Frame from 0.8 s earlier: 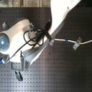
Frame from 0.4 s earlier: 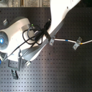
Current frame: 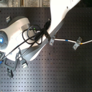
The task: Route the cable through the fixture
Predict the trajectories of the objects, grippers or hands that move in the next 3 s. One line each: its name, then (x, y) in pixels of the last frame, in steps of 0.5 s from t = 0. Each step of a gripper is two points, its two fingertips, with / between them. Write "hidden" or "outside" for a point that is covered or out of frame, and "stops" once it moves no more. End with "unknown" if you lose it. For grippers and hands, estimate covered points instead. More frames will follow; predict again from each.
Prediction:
robot's right gripper: (22, 43)/(23, 42) (22, 43)/(22, 42) (21, 38)/(21, 37) (22, 40)/(23, 39) (23, 39)/(24, 38) (23, 36)/(23, 36) (22, 36)/(23, 35)

